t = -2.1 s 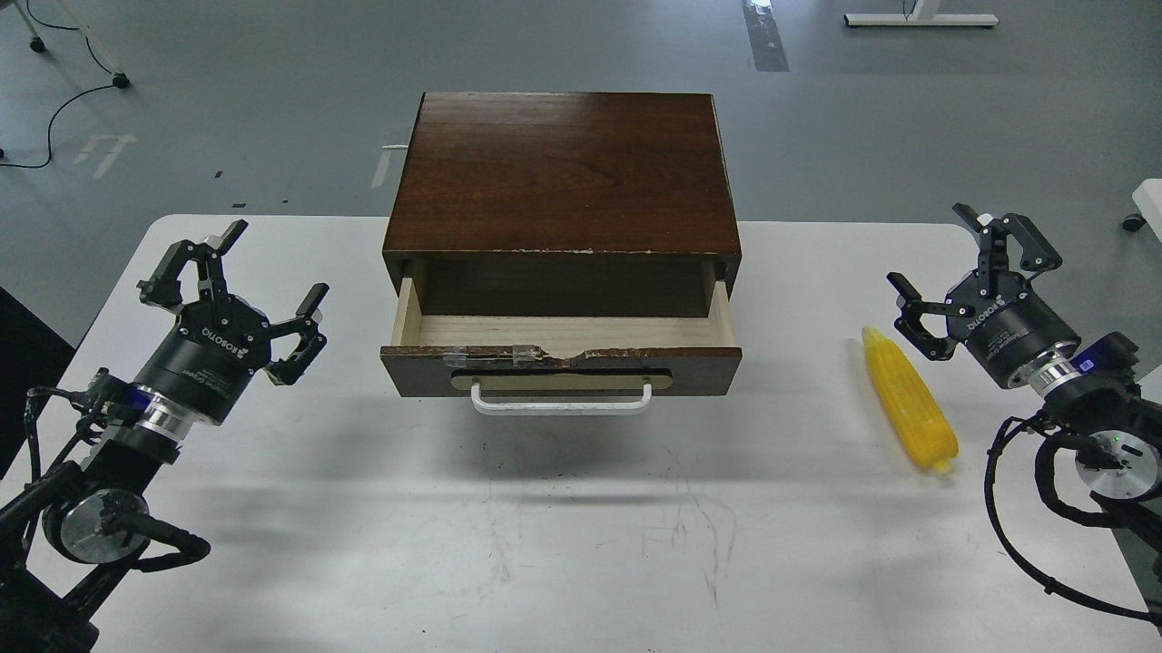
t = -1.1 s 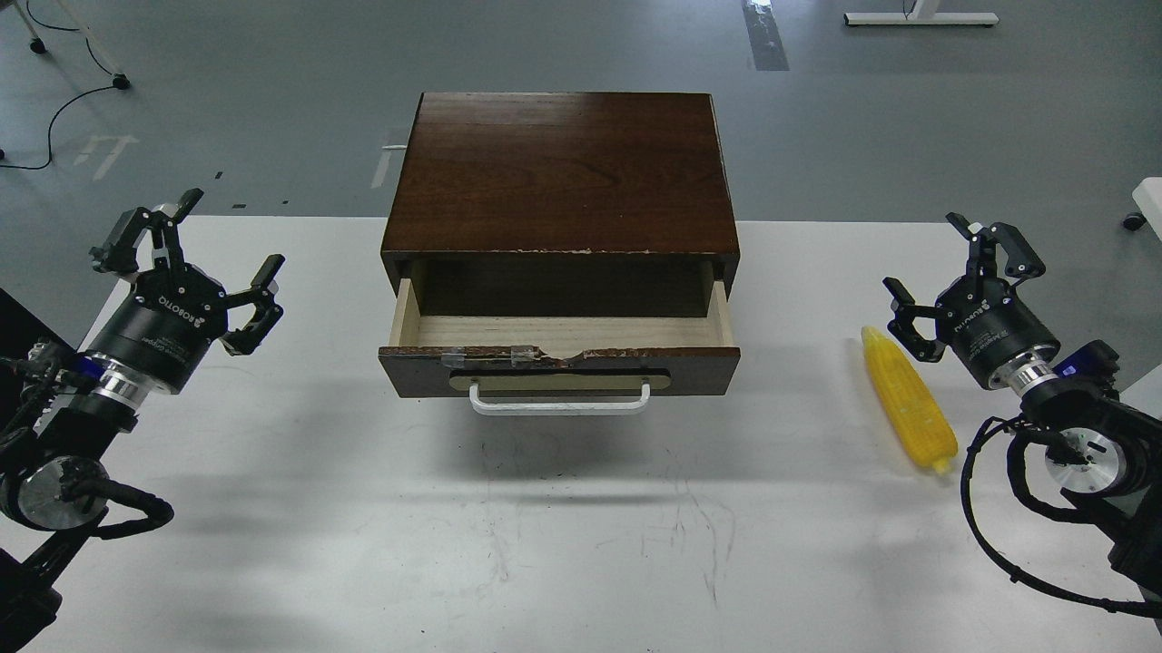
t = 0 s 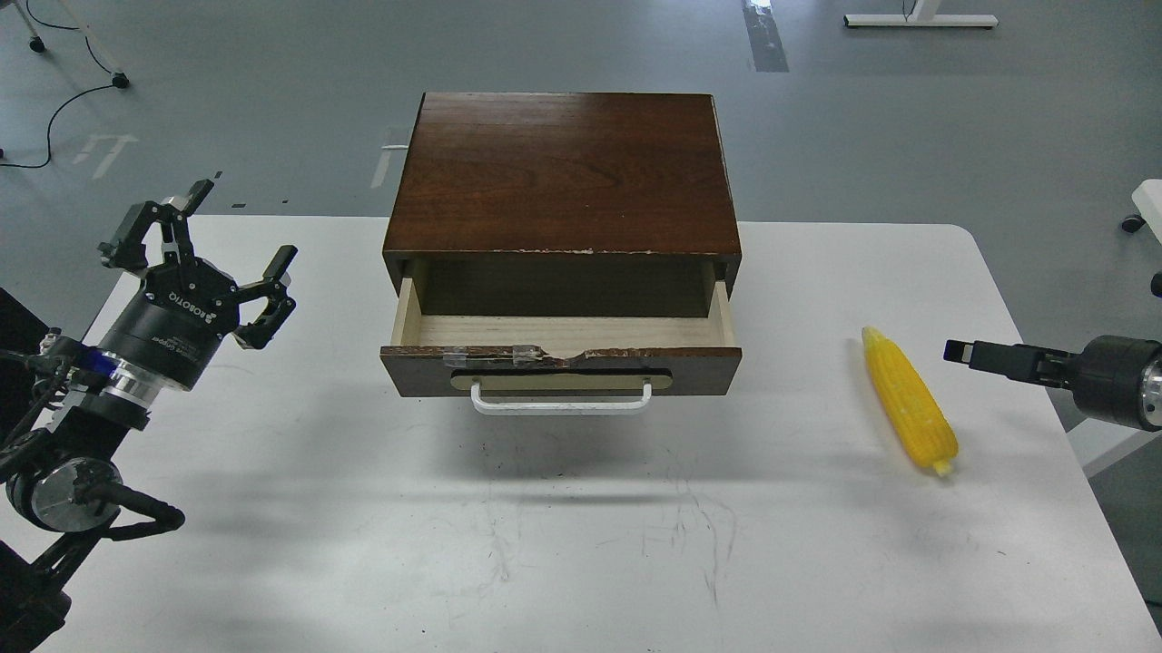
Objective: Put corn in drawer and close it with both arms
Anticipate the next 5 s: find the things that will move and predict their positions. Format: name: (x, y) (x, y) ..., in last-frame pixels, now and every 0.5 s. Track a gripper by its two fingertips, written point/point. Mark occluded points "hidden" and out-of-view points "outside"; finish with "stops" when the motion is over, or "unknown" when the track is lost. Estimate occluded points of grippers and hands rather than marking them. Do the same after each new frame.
yellow corn cob: (910, 399) (909, 399) (907, 396) (906, 355) (771, 307) (618, 278) (555, 282) (563, 296) (576, 307) (578, 310) (576, 317)
robot's left gripper: (198, 175)/(280, 234) (199, 175)/(281, 234) (198, 175)/(279, 234) (197, 175)/(279, 234) (196, 171)/(279, 231) (187, 167)/(270, 228) (183, 168)/(267, 229) (184, 168)/(267, 229) (158, 156)/(243, 219) (177, 90)/(252, 165) (465, 38)/(475, 73)
robot's right gripper: (947, 356)/(999, 367) (913, 393)/(956, 397) (897, 403)/(921, 404) (906, 357)/(910, 357) (805, 107)/(811, 104) (600, 243)/(603, 235) (581, 289)/(583, 272) (586, 325)/(592, 265) (574, 287)/(595, 209) outside (960, 139)/(937, 206)

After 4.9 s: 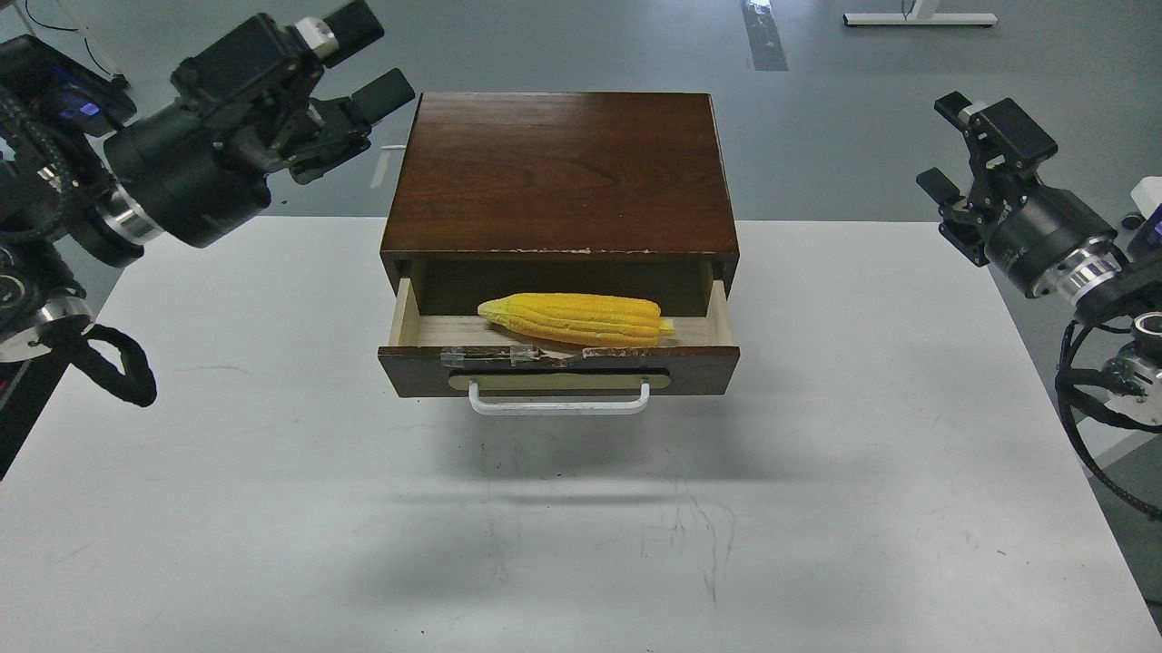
yellow corn cob: (576, 317) (576, 316) (576, 316) (576, 316) (576, 316) (576, 316) (574, 312) (574, 298) (575, 284) (574, 276) (574, 268)
wooden drawer with white handle: (561, 332) (561, 332) (561, 332) (561, 332) (561, 332) (561, 332) (558, 329) (557, 313) (558, 302) (559, 292) (559, 281)
robot's left gripper: outside/(403, 63) (701, 283)/(691, 269) (694, 525)/(694, 525) (638, 465)/(638, 465) (591, 413)/(591, 413) (584, 413)/(584, 413) (575, 403)/(575, 403) (562, 383)/(562, 383) (553, 375)/(553, 375) (539, 353)/(539, 353) (531, 336)/(531, 336)
robot's right gripper: (947, 99)/(926, 168) (968, 188)/(947, 253) (966, 203)/(946, 267) (963, 218)/(943, 281) (954, 221)/(935, 284) (953, 222)/(934, 285) (951, 226)/(932, 289) (946, 240)/(928, 302) (941, 248)/(923, 309) (938, 255)/(921, 316) (938, 257)/(920, 319)

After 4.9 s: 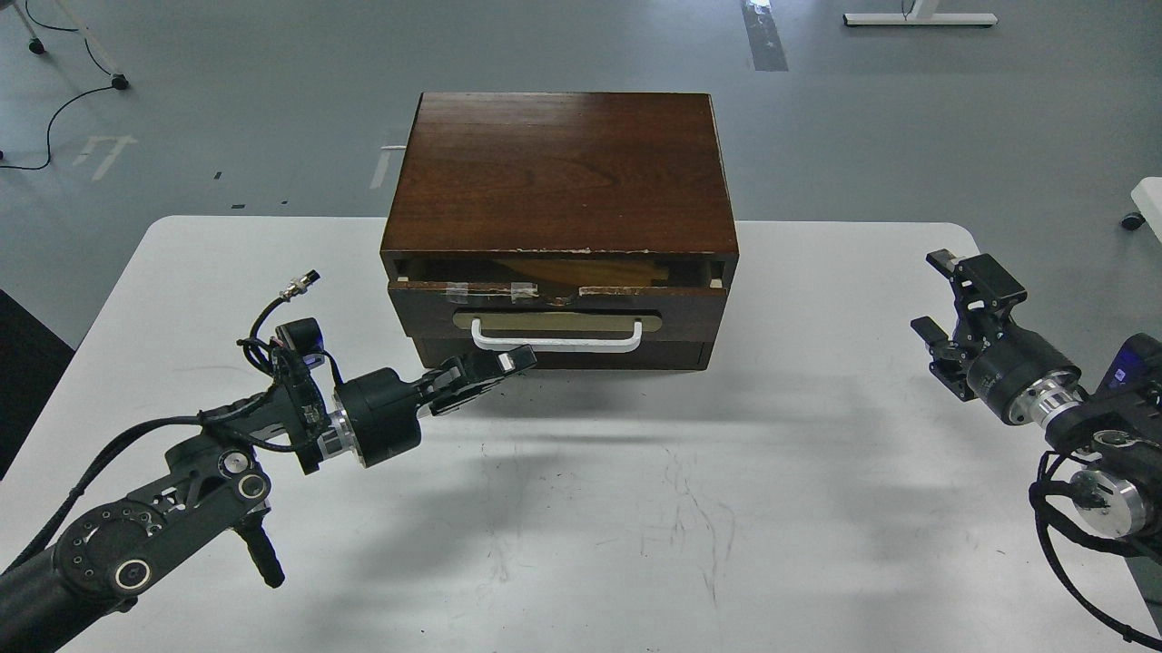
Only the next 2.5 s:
robot's left gripper: (533, 341)/(533, 341) (523, 325)/(523, 325) (516, 311)/(516, 311) (540, 341)/(535, 348) (433, 215)/(456, 275) (245, 209)/(304, 277)
robot's right gripper: (938, 257)/(920, 318) (937, 261)/(920, 322) (937, 260)/(920, 321) (938, 259)/(921, 320) (932, 256)/(913, 317) (936, 213)/(904, 275)

